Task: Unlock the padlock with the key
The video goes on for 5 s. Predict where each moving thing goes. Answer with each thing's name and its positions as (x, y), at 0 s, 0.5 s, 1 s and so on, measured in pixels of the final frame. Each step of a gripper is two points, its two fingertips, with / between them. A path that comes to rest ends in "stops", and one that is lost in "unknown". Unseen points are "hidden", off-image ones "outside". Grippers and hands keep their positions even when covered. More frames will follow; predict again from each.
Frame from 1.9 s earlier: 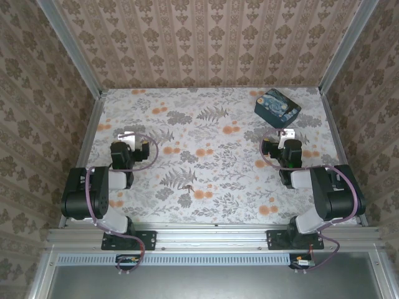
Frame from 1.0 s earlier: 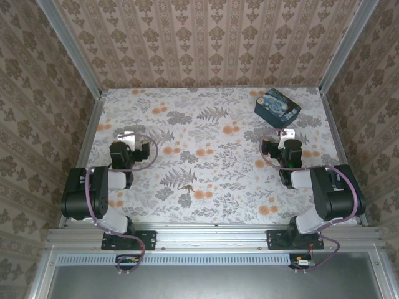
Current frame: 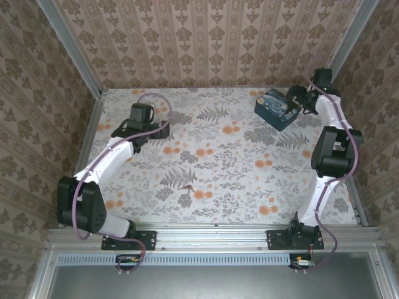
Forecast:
blue Starry Night tin box: (277, 109) (274, 109) (259, 107) (243, 105) (235, 105) (211, 123) (186, 141) (184, 144) stops
robot's left gripper: (141, 126)/(163, 126) (167, 128)/(188, 131) (165, 125)/(186, 128) (160, 124)/(182, 126) (159, 128)/(181, 131) (158, 129)/(180, 131) (147, 138)/(170, 136) (135, 158)/(157, 151) (138, 171)/(158, 163) stops
robot's right gripper: (291, 96)/(308, 106) (283, 99)/(301, 108) (257, 111)/(272, 115) (248, 105)/(263, 110) (243, 99)/(254, 102) (229, 107)/(236, 109) (196, 140)/(203, 143) (199, 147)/(207, 147) (190, 191)/(197, 187) stops

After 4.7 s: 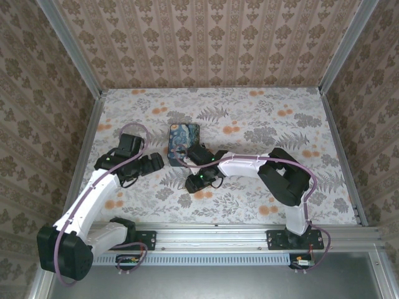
small keys on a ring: (187, 188) (187, 187) (186, 186) (190, 181) (201, 169) (209, 159) (206, 158) (203, 157) (202, 158) (208, 163) (214, 169)
robot's left gripper: (139, 171)/(159, 163) (139, 171)/(159, 163) (139, 171)/(159, 163) (149, 174)/(170, 169) (162, 176)/(177, 168) (193, 166)/(199, 158) (203, 161)/(206, 155) (202, 160)/(203, 159) (192, 155)/(192, 155) (202, 165)/(202, 165) (210, 169)/(210, 169)
robot's right gripper: (189, 190)/(195, 187) (188, 189)/(194, 186) (188, 188)/(191, 186) (184, 183)/(184, 183) (190, 166)/(190, 166) (211, 158)/(211, 158) (208, 155)/(208, 155) (204, 156)/(204, 156) (206, 155)/(210, 165) (220, 155)/(227, 154) (217, 167)/(218, 163)

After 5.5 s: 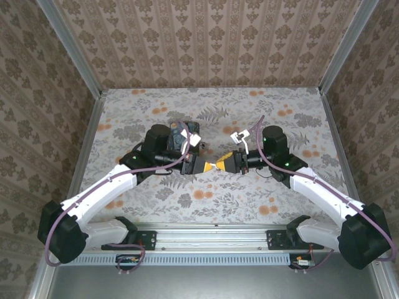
small keys on a ring: (215, 167) (215, 169) (215, 168) (215, 169) (215, 170) (215, 170) (212, 164) (210, 160) stops
robot's left gripper: (211, 167)/(211, 167) (209, 166)/(209, 166) (209, 165)/(209, 165) (207, 166)/(209, 167) (208, 165)/(210, 167) (210, 167)/(210, 167) (207, 158)/(207, 158) (207, 157)/(207, 157) stops
robot's right gripper: (217, 164)/(217, 163) (216, 165)/(216, 163) (214, 164)/(214, 164) (215, 166)/(215, 166) (214, 168)/(214, 168) (212, 168)/(212, 168) (211, 163)/(211, 162) (210, 158)/(210, 157) stops

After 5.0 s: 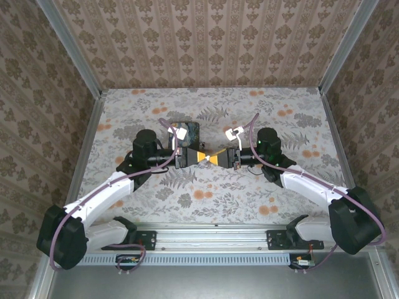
blue Starry Night tin box: (184, 143) (184, 143) (184, 143) (184, 143) (184, 143) (183, 143) (182, 142) (181, 141) (182, 141) (188, 147) (194, 153)
small metal padlock: (203, 145) (203, 145) (203, 145) hidden hidden hidden hidden hidden hidden hidden (210, 166)
small keys on a ring: (208, 159) (208, 159) (209, 159) (241, 148) (262, 150) (265, 149) (261, 149) (256, 149) (251, 150) (241, 152) (231, 153)
robot's left gripper: (204, 156)/(204, 156) (204, 156)/(204, 156) (199, 155)/(203, 156) (197, 143)/(213, 143) (214, 150)/(226, 142) (203, 153)/(212, 143) (200, 153)/(206, 145) (199, 149)/(201, 146) (201, 152)/(203, 151) (199, 156)/(200, 155) (187, 154)/(194, 151)
robot's right gripper: (210, 159)/(210, 158) (209, 158)/(209, 158) (213, 156)/(213, 156) (242, 147)/(242, 147) (268, 144)/(268, 144) (268, 146)/(268, 146) (263, 145)/(263, 145) (260, 148)/(260, 148) (251, 151)/(251, 151) (247, 148)/(247, 148) (233, 153)/(233, 153)

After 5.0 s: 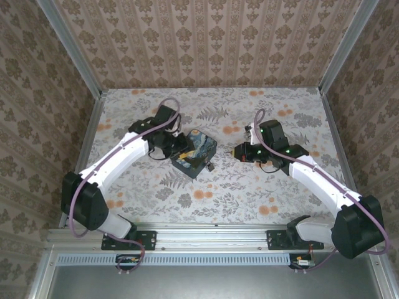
blue Starry Night tin box: (194, 153) (194, 153) (194, 153) (194, 153) (194, 153) (193, 149) (190, 147) (184, 148) stops
small metal padlock: (210, 166) hidden hidden hidden hidden hidden (198, 155) (191, 153) (190, 149) stops
small keys on a ring: (231, 153) (257, 146) (266, 146) (263, 146) (262, 146) (248, 152) (231, 156) (213, 152) (206, 149) (206, 151) (203, 151)
robot's left gripper: (187, 154)/(193, 151) (205, 174)/(221, 168) (212, 174)/(224, 165) (207, 172)/(216, 164) (206, 169)/(211, 165) (203, 166)/(208, 163) (194, 156)/(198, 151) (192, 155)/(195, 150) (194, 151)/(195, 145) stops
robot's right gripper: (233, 153)/(233, 153) (263, 142)/(263, 142) (266, 142)/(266, 142) (264, 142)/(264, 142) (262, 142)/(262, 142) (254, 148)/(254, 148) (230, 154)/(230, 154) (211, 153)/(211, 153) (210, 148)/(210, 148) stops

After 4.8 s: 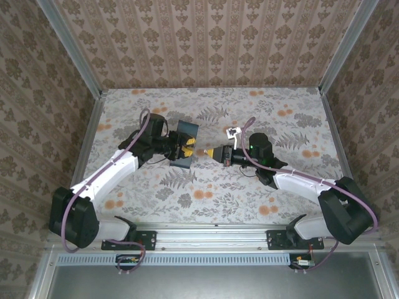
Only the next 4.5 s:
blue Starry Night tin box: (184, 145) (183, 147) (183, 148) (182, 148) (181, 148) (178, 149) (175, 149) (176, 151) (176, 152) (174, 157)
small metal padlock: (190, 146) (190, 148) (189, 149) (188, 149) (188, 149) (185, 150) (183, 151) (183, 151) (182, 153) (179, 157)
small keys on a ring: (204, 152) (202, 150) (201, 151) (198, 153) (195, 153) (192, 152) (188, 152) (188, 153) (187, 155) (185, 160)
robot's left gripper: (193, 149)/(194, 143) (193, 150)/(194, 144) (192, 151)/(193, 146) (192, 152)/(193, 146) (191, 152)/(193, 146) (188, 151)/(189, 145) (187, 152)/(188, 146) (186, 153)/(188, 147) (185, 153)/(186, 147) (182, 158)/(183, 152)
robot's right gripper: (208, 151)/(208, 151) (205, 150)/(205, 150) (204, 150)/(204, 150) (202, 152)/(202, 152) (199, 152)/(199, 152) (194, 152)/(194, 152) (191, 152)/(191, 152) (190, 153)/(191, 153) (188, 153)/(189, 153) (201, 160)/(205, 155)

